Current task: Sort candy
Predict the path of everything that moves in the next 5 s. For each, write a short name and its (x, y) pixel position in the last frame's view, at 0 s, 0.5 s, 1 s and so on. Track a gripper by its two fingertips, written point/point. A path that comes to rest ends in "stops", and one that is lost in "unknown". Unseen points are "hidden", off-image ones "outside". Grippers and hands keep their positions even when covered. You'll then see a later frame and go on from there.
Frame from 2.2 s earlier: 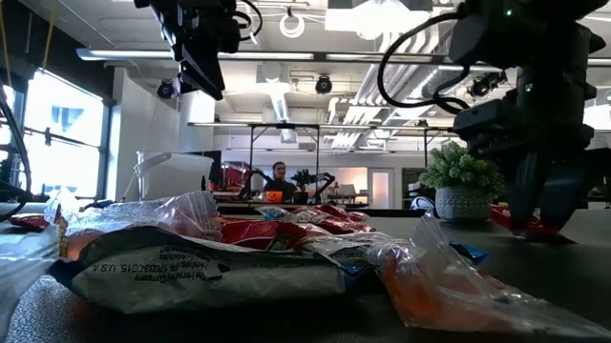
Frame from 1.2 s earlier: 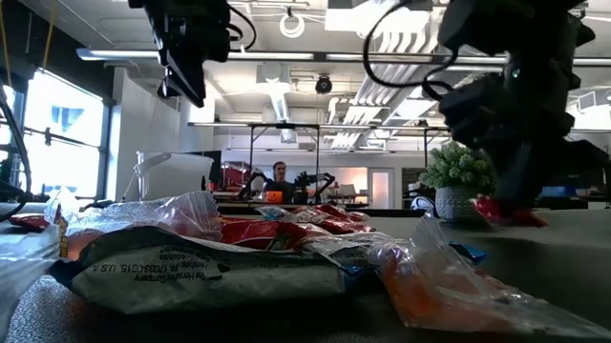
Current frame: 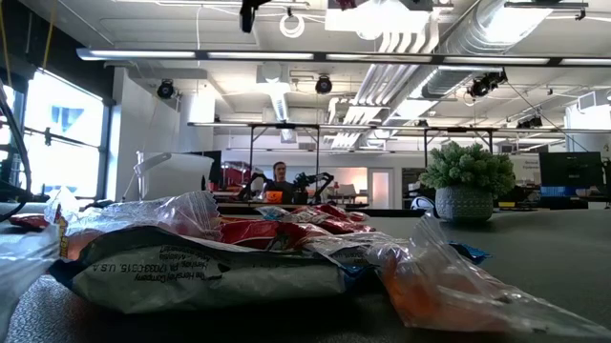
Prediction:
red candy packet: (346, 2) hidden (313, 3) hidden hidden hidden hidden hidden (314, 0) hidden (313, 1)

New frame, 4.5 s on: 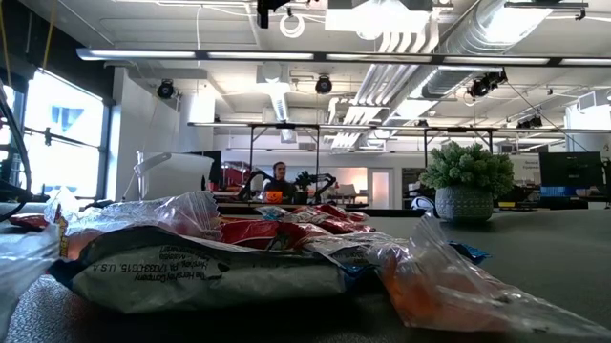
left gripper: outside outside outside outside outside outside outside outside outside (213, 68)/(223, 60) (216, 85)/(225, 79)
right gripper: outside outside outside (388, 10)/(398, 20) (440, 37)/(453, 44) (441, 36)/(454, 43) (443, 36)/(455, 43) (439, 34)/(452, 42) (413, 21)/(427, 34) (382, 76)/(399, 80) (342, 153)/(369, 156)

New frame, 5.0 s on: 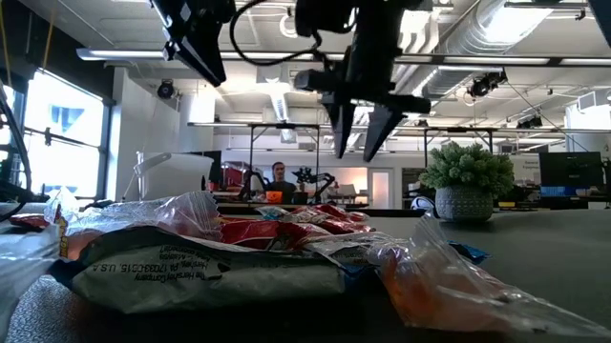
red candy packet: (344, 227) (344, 227) (343, 226) (341, 225) (349, 224) (354, 179) (340, 101) (312, 38) (306, 22) (298, 10) (296, 8)
left gripper: (217, 86)/(225, 80) (216, 91)/(224, 84) (215, 93)/(223, 86) (216, 93)/(223, 86) (217, 92)/(223, 86) (219, 91)/(225, 84) (262, 54)/(267, 44) (288, 13)/(291, 7) (290, 6)/(293, 1) stops
right gripper: (339, 158)/(367, 161) (325, 192)/(357, 196) (318, 213)/(350, 217) (321, 218)/(345, 219) (336, 220)/(354, 219) (346, 177)/(358, 176) (336, 97)/(345, 98) (306, 31)/(314, 34) (298, 14)/(306, 17) (293, 2)/(300, 6) (291, 0)/(299, 3)

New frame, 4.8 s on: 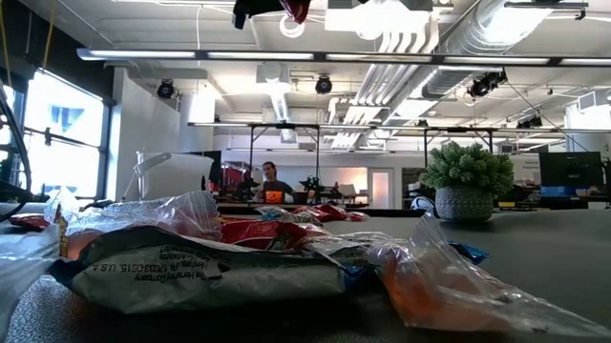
red candy packet: (296, 8) (296, 8) (297, 10) (269, 30) (247, 47) hidden hidden hidden hidden hidden hidden
left gripper: (290, 8)/(293, 1) (294, 4)/(296, 0) (294, 4)/(296, 1) (271, 23)/(274, 19) (252, 39)/(256, 33) outside outside outside outside outside (235, 64)/(242, 55)
right gripper: (291, 0)/(299, 3) (291, 0)/(299, 3) (291, 0)/(302, 4) (306, 33)/(321, 38) (323, 62)/(342, 69) (347, 73)/(365, 83) (350, 67)/(366, 76) (354, 67)/(368, 77) (344, 67)/(359, 77) (322, 88)/(338, 98) (320, 150)/(339, 160)

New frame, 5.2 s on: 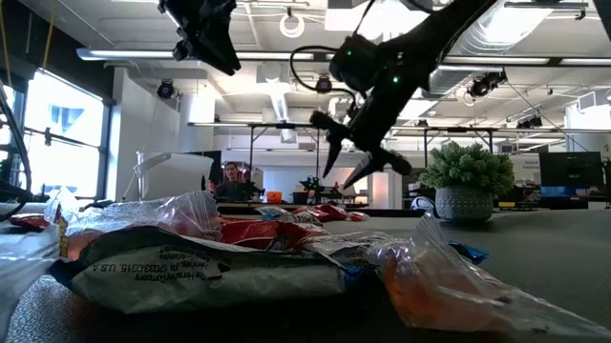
red candy packet: (329, 212) (329, 212) (329, 212) (329, 212) (333, 213) (336, 213) (338, 210) (338, 193) (313, 125) (288, 57) (278, 42)
left gripper: (232, 74)/(240, 68) (235, 77)/(242, 71) (232, 80)/(239, 73) (238, 74)/(245, 67) (241, 71)/(248, 64) (243, 69)/(249, 62) (244, 68)/(251, 61) (246, 66)/(252, 59) (250, 61)/(256, 54) (263, 38)/(269, 28) (272, 20)/(278, 8)
right gripper: (324, 177)/(344, 188) (310, 185)/(328, 184) (316, 201)/(330, 195) (320, 205)/(335, 201) (324, 209)/(340, 206) (329, 214)/(344, 211) (332, 212)/(344, 209) (332, 192)/(341, 190) (307, 121)/(315, 122) (282, 51)/(290, 54) (273, 34)/(280, 38)

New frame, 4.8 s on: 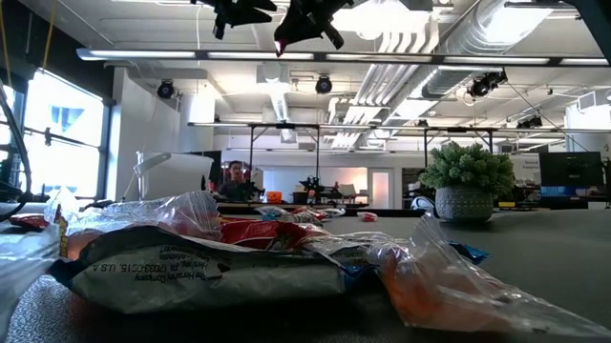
red candy packet: (280, 46) (274, 36) (273, 34) (275, 38) (262, 41) (240, 45) hidden hidden hidden hidden hidden
left gripper: (271, 19)/(277, 9) (272, 21)/(280, 7) (276, 23)/(282, 9) (280, 24)/(284, 16) (269, 30)/(272, 25) (249, 39)/(252, 34) outside outside outside outside outside
right gripper: (275, 38)/(283, 42) (269, 29)/(277, 33) (268, 26)/(276, 31) (269, 30)/(277, 35) (298, 33)/(308, 41) (346, 36)/(357, 48) outside outside outside outside outside

